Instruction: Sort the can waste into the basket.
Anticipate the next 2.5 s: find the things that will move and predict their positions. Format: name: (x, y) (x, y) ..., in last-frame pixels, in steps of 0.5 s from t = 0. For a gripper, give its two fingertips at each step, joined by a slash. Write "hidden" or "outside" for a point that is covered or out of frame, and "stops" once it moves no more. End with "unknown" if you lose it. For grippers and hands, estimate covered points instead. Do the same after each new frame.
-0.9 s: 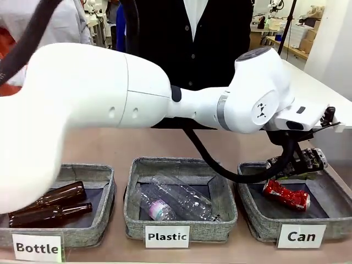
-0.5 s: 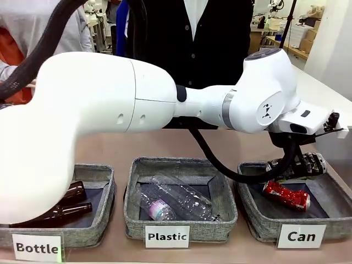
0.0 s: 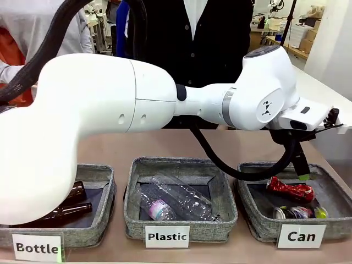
robot's left gripper: (306, 179)/(298, 159) (295, 165)/(284, 146) (245, 138)/(231, 126) (162, 129)/(152, 128) (67, 135)/(67, 144) (39, 125)/(46, 137)
robot's right gripper: outside outside outside/(347, 113) (291, 128)/(283, 110) (257, 144)/(253, 119) (277, 136)/(280, 105)

